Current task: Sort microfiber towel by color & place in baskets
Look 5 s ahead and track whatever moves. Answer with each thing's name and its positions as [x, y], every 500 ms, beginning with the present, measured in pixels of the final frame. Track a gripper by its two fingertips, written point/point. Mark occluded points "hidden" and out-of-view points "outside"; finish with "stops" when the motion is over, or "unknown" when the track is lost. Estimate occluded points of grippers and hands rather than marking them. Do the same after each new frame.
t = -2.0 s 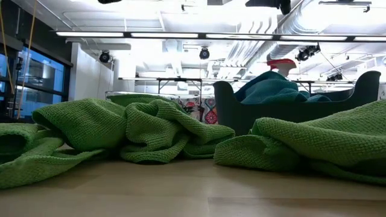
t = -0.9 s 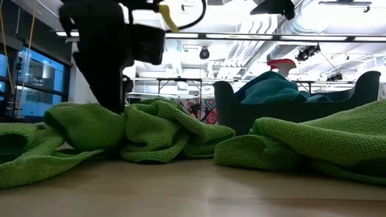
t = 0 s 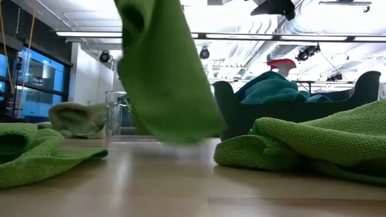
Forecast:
green microfiber towel: [168, 69] [166, 38] [164, 6] [157, 32] [142, 57] [137, 79] [141, 101] [143, 116] [143, 120] [142, 124] [142, 125]
robot's left gripper: outside outside outside outside [141, 16]/[141, 16] [143, 34]/[143, 34] [142, 78]/[142, 78] [150, 106]/[150, 106] [146, 123]/[146, 123] [154, 89]/[156, 86] [145, 31]/[149, 23]
robot's right gripper: outside/[250, 14] outside/[250, 14] outside/[250, 15] [248, 7]/[255, 22] [251, 5]/[257, 21] [251, 6]/[257, 22] [252, 9]/[259, 24] [252, 9]/[259, 25] [252, 9]/[259, 25] [252, 9]/[259, 25] [250, 6]/[257, 22]

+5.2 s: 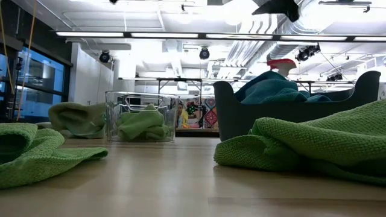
green microfiber towel: [320, 145] [320, 145] [320, 145] [320, 145] [320, 146] [317, 147] [314, 127] [259, 78] [190, 24] [190, 11] [190, 5]
robot's right gripper: outside/[252, 14] outside/[247, 3] outside outside/[316, 10] [367, 76]/[366, 96] [381, 189]/[373, 177] [342, 131]/[341, 131] [220, 18]/[220, 18] outside outside outside

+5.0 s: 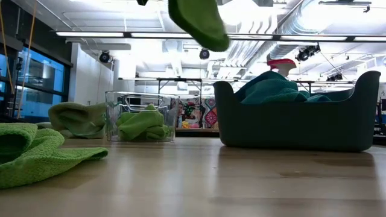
green microfiber towel: [190, 5] [190, 9] [161, 35] [133, 60] [141, 91] [137, 111] [131, 117] [134, 114] [138, 111] stops
robot's left gripper: outside outside [132, 9]/[132, 9] [137, 37]/[137, 37] [148, 84]/[148, 84] [142, 114]/[142, 114] [135, 129]/[136, 129] [140, 123]/[144, 122] [149, 84]/[154, 81] [121, 48]/[127, 48] [75, 86]/[82, 89]

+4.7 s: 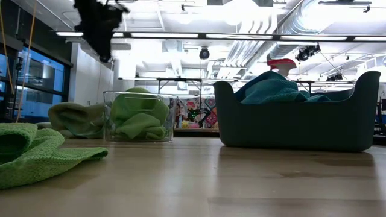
pale green microfiber towel: [78, 121] [78, 121] [78, 121] [78, 124] [78, 126] [79, 119] [83, 88] [105, 42] [129, 32] [150, 44] [143, 54]
robot's left gripper: [102, 56]/[109, 58] [71, 95]/[79, 99] [78, 100]/[87, 101] [75, 113]/[84, 116] [68, 125]/[73, 127] [73, 117]/[73, 117] [90, 45]/[90, 45] outside outside outside outside

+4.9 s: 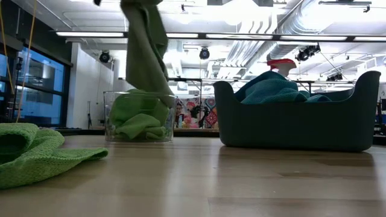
green microfiber towel: [141, 127] [141, 127] [141, 127] [141, 127] [147, 128] [154, 129] [157, 129] stops
green microfiber towel: [139, 111] [139, 112] [139, 114] [139, 115] [146, 117] [153, 119] stops
pale green microfiber towel: [146, 51] [131, 63] [143, 81] [139, 92] [139, 99] [146, 105] [149, 108] [149, 106] [149, 103] stops
clear plastic bin: [140, 117] [140, 117] [140, 117] [140, 117] [146, 117] [154, 117] stops
robot's left gripper: outside [130, 24]/[130, 24] [162, 64]/[162, 64] [146, 79]/[146, 79] [126, 112]/[126, 112] [141, 118]/[141, 118] [133, 134]/[133, 134] [137, 110]/[140, 110] [142, 83]/[147, 81] [148, 46]/[154, 36] outside

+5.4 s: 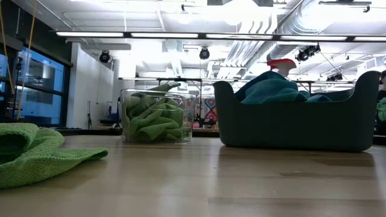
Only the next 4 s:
robot's left gripper: outside outside outside outside outside outside [147, 11]/outside [64, 58]/[30, 29] [28, 130]/outside
robot's right gripper: outside outside outside [277, 10]/[280, 20] outside/[263, 2] outside/[260, 3] outside/[260, 3] outside/[260, 4] outside/[261, 8]

